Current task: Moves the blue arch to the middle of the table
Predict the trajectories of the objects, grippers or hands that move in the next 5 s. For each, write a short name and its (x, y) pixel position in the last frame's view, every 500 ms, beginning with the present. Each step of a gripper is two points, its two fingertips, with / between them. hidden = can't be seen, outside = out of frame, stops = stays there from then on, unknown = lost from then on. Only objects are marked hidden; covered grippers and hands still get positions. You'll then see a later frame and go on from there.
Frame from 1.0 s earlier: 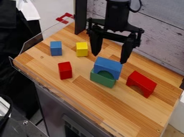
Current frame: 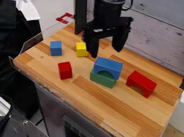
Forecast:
blue arch block: (108, 67) (108, 67) (108, 67) (108, 67) (108, 67) (108, 67) (106, 67) (118, 72) (136, 97) (137, 103) (136, 102)
black robot gripper: (94, 57)/(118, 52) (104, 67)/(120, 55) (106, 73)/(119, 60) (103, 74)/(115, 61) (101, 72)/(112, 59) (102, 73)/(111, 61) (102, 70)/(108, 62) (114, 77)/(120, 68) (131, 104)/(139, 92) (132, 111)/(140, 99) (132, 107)/(139, 97)

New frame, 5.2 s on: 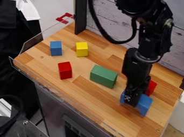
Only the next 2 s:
blue arch block: (136, 101) (132, 103) (129, 105) (126, 106) (126, 106)
black robot gripper: (132, 106)/(139, 96) (128, 105)/(136, 95) (127, 98)/(140, 86) (122, 87)/(139, 76) (96, 63)/(122, 61)

